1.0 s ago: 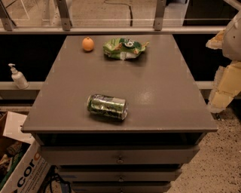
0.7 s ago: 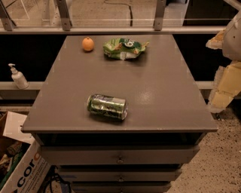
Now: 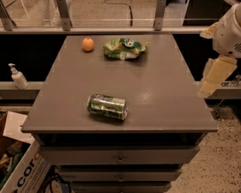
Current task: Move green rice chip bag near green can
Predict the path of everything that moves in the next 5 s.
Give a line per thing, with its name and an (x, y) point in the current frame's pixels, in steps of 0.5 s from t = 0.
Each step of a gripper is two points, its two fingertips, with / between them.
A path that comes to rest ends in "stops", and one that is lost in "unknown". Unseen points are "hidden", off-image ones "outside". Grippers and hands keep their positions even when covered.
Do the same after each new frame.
green rice chip bag: (125, 49) (125, 49) (125, 49) (125, 49) (125, 49) (125, 49) (125, 49) (125, 49) (126, 50) (131, 49) (136, 44)
robot gripper: (201, 95)/(201, 35) (186, 80)/(191, 30) (168, 74)/(175, 32) (160, 71)/(168, 31) (151, 68)/(161, 30) (136, 68)/(146, 31) (124, 70)/(133, 35) (123, 63)/(129, 39) (127, 52)/(129, 43) (132, 48)/(134, 40) (137, 42)/(139, 34)

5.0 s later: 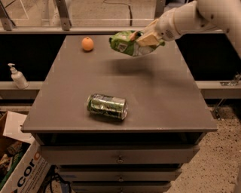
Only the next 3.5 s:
green rice chip bag: (136, 44) (133, 49) (130, 64) (127, 78) (125, 87) (122, 90) (119, 90) (120, 92)
green can: (107, 107) (107, 107) (107, 107) (107, 108) (105, 112) (103, 118) (105, 113) hidden
robot gripper: (137, 42)/(139, 34) (135, 47)/(137, 38) (131, 61)/(133, 52) (128, 75)/(130, 65) (125, 84)/(128, 74) (122, 87)/(125, 77) (120, 87)/(123, 77) (119, 109)/(133, 61)

